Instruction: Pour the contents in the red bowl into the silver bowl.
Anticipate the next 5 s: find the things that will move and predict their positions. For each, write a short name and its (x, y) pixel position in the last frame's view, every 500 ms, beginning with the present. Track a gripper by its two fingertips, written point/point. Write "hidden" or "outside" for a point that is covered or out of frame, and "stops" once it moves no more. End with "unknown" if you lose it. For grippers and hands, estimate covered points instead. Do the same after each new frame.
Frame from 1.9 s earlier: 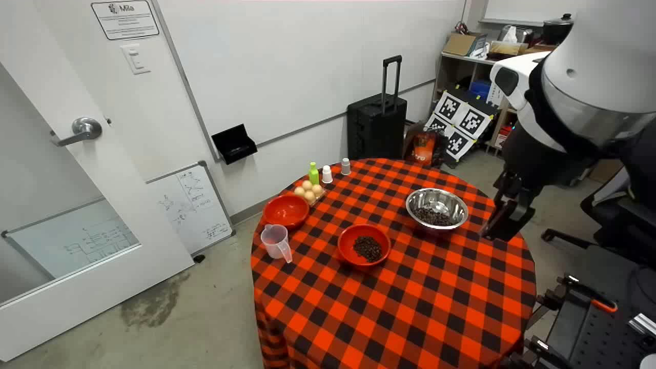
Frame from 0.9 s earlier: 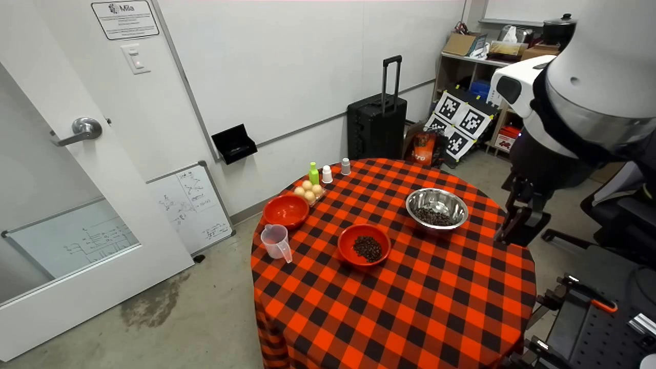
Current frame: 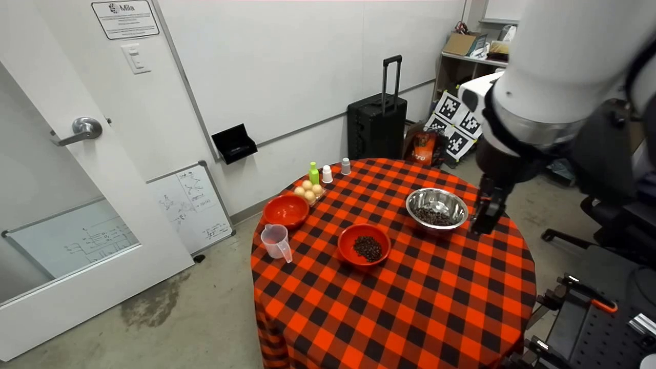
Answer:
gripper: (483, 186)/(473, 227) (475, 191)/(465, 230) (453, 198)/(444, 239) (420, 204)/(411, 241) (388, 214)/(377, 245) (368, 229)/(357, 259) (366, 231)/(355, 258) (364, 239)/(351, 265) (366, 247)/(353, 272) (366, 257)/(358, 274) (363, 260)/(362, 263)

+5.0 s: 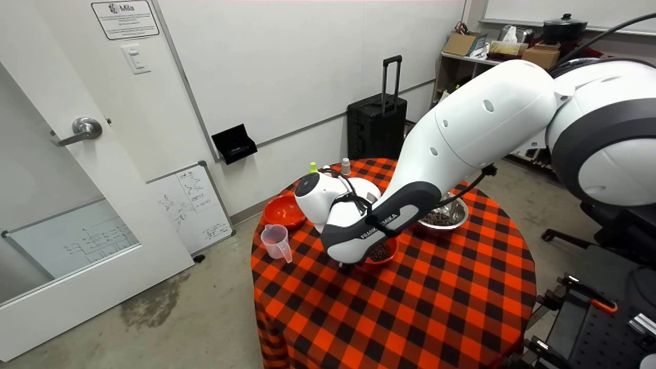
red bowl with dark beans: (371, 245) (383, 232) (394, 219) (406, 207) (416, 200) (415, 205) (410, 206) (408, 204) (412, 198) (420, 190) (423, 192)
gripper: (363, 260)/(362, 263) (362, 240)/(361, 242) (375, 229)/(374, 232) (398, 221)/(397, 224) (415, 209)/(414, 212) (406, 215)/(405, 217) (401, 211)/(400, 213) (400, 210)/(399, 211) (401, 207)/(400, 208) (410, 195)/(409, 196) (413, 192)/(411, 193)

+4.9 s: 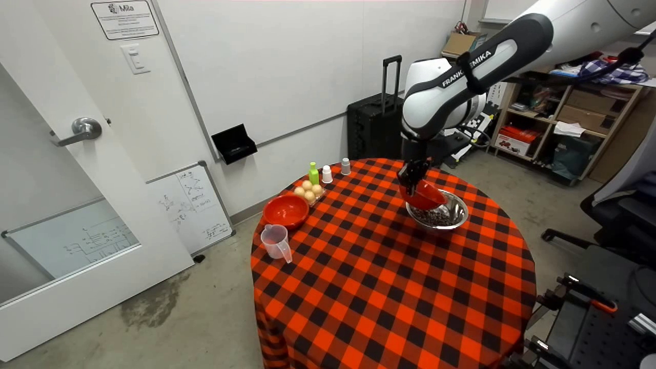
red bowl with dark beans: (422, 193) (425, 192) (425, 191) (424, 189) (427, 182) (433, 179) (438, 178) (437, 166) (434, 154) (429, 149) (427, 149)
gripper: (412, 194)/(411, 195) (415, 186)/(414, 186) (417, 184)/(415, 184) (417, 178)/(415, 178) (421, 168)/(419, 167) (434, 164)/(432, 163) (439, 164)/(437, 163) (439, 159)/(437, 157) (435, 135)/(434, 134) (430, 132)/(428, 131) (427, 134)/(425, 132)

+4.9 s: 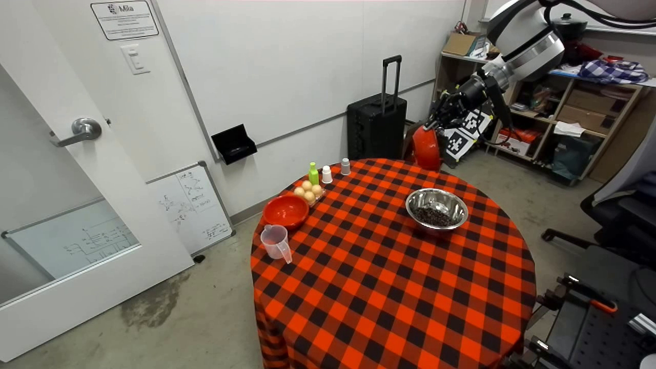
red bowl with dark beans: (426, 149) (428, 151) (430, 153) (429, 154) (429, 154) (431, 156) (439, 160) (443, 166) (433, 179) (425, 191) (424, 199)
gripper: (427, 133)/(425, 132) (429, 136)/(428, 134) (432, 136)/(431, 134) (431, 137)/(430, 135) (431, 137)/(430, 135) (431, 137)/(430, 135) (434, 139)/(433, 137) (446, 150)/(445, 149) (443, 160)/(442, 159) (410, 187)/(408, 187) (414, 194)/(413, 195)

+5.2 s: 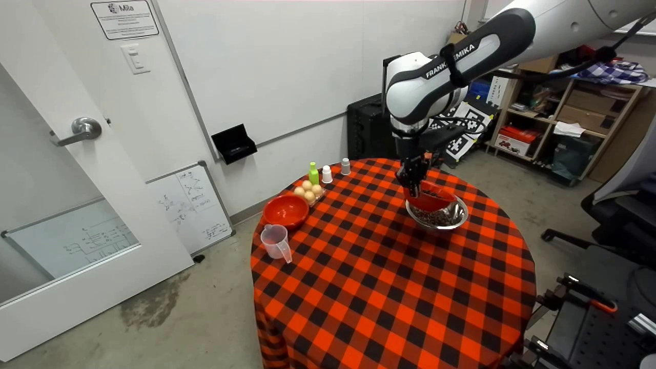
red bowl with dark beans: (428, 197) (431, 189) (424, 190) (413, 207) (403, 213) (398, 220) (394, 226) (393, 232) (391, 238) stops
gripper: (417, 196)/(416, 197) (420, 196)/(419, 198) (416, 203)/(415, 205) (406, 220)/(406, 223) (394, 227)/(394, 229) (388, 230)/(387, 233) (384, 234)/(384, 236) (386, 244)/(386, 247) (387, 245)/(388, 251) (385, 233)/(387, 257) (385, 227)/(384, 256)

